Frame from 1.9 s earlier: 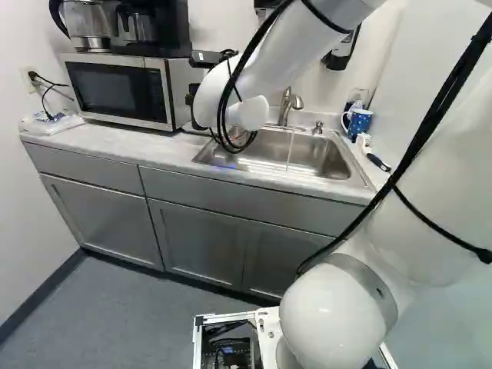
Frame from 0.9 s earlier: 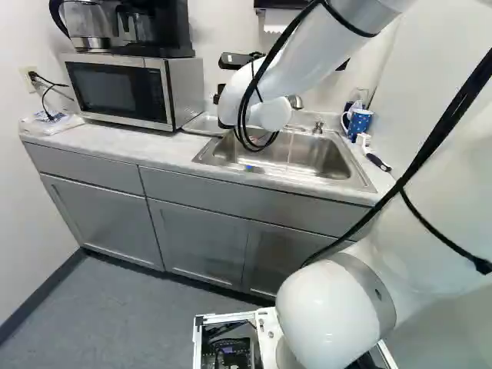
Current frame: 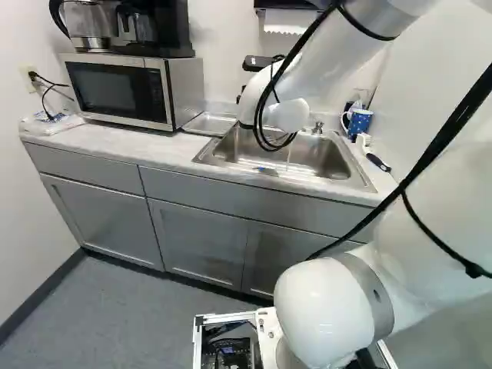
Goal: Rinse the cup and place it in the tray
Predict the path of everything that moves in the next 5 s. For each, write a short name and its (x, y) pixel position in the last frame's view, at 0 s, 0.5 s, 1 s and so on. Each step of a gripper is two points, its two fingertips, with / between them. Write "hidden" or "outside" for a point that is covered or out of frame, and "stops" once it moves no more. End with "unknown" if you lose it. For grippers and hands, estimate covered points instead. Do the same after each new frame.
black robot gripper: (240, 101)/(260, 103) (249, 108)/(269, 110) (258, 115)/(278, 117) (267, 122)/(287, 124) (274, 126)/(293, 129) (279, 130)/(298, 132) stops

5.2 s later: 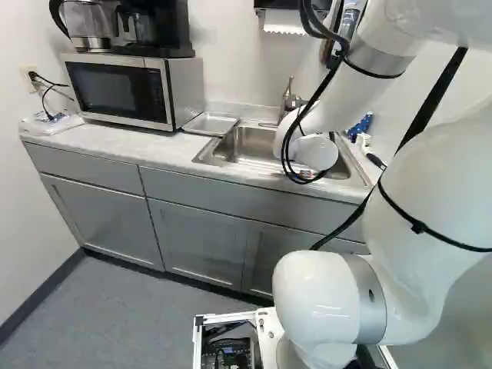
black robot gripper: (279, 130)/(298, 132) (279, 130)/(298, 132) (279, 130)/(298, 132) (279, 130)/(298, 132) (279, 130)/(298, 132) (279, 130)/(298, 132) (279, 130)/(298, 132) (279, 130)/(298, 132) (279, 130)/(298, 132) (276, 133)/(296, 135) (269, 132)/(289, 135)

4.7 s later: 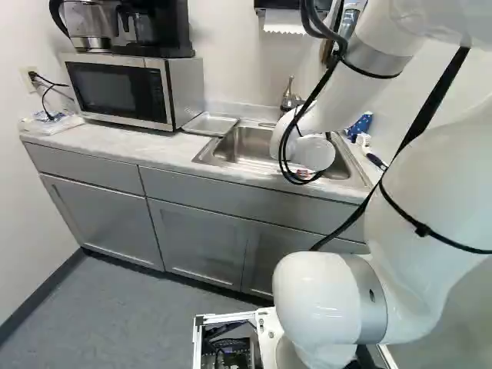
dark blue cup: hidden hidden (266, 129) (263, 127) (256, 124) (250, 123) (248, 124) (246, 124) (243, 123) (241, 121) (240, 117)
black robot gripper: (274, 135)/(294, 137) (266, 131)/(285, 133) (260, 125)/(280, 127) (254, 120)/(274, 122) (247, 116)/(267, 119) (241, 115)/(261, 118) (240, 116)/(259, 120) (238, 115)/(257, 122) (239, 112)/(255, 123) (239, 109)/(252, 124) (241, 106)/(249, 122)

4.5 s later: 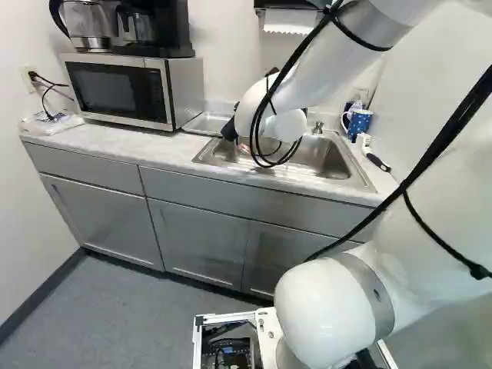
dark blue cup: (241, 121) (240, 117) (239, 113) (238, 108) (239, 105) (240, 101) (241, 99) (241, 98) (240, 99) stops
black robot gripper: (239, 109)/(252, 124) (241, 106)/(249, 122) (242, 102)/(247, 120) (244, 98)/(244, 118) (247, 96)/(242, 115) (250, 95)/(240, 112) (252, 95)/(239, 110) (252, 95)/(239, 109) (252, 94)/(239, 109) (249, 94)/(240, 111) (246, 94)/(242, 112)

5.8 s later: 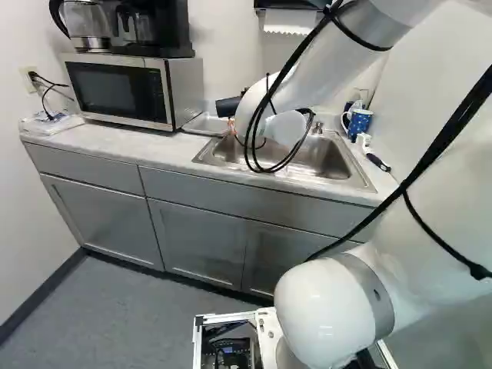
dark blue cup: (238, 105) (239, 108) (240, 109) (242, 110) (244, 111) hidden hidden (245, 111) (239, 110) (228, 108) (220, 106)
black robot gripper: (241, 95)/(245, 114) (239, 96)/(248, 113) (238, 97)/(251, 112) (237, 100)/(253, 111) (238, 103)/(256, 110) (238, 105)/(258, 108) (237, 105)/(257, 108) (236, 106)/(256, 107) (230, 104)/(249, 106) (220, 102)/(238, 104) (211, 100)/(229, 103)

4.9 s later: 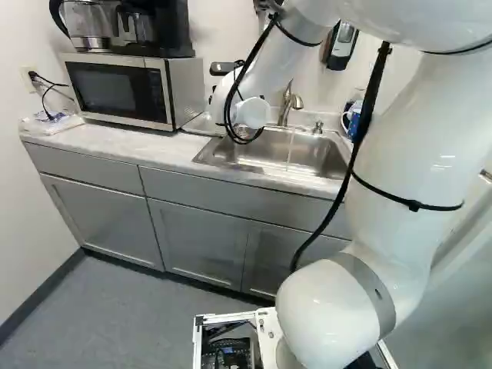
black robot gripper: (212, 100)/(230, 102) (207, 102)/(224, 105) (206, 108)/(224, 110) (204, 108)/(225, 110) (202, 108)/(227, 110) (201, 108)/(228, 111) (200, 103)/(228, 106) (200, 99)/(228, 101) (200, 93)/(229, 96) (201, 86)/(230, 88) (202, 81)/(231, 84)

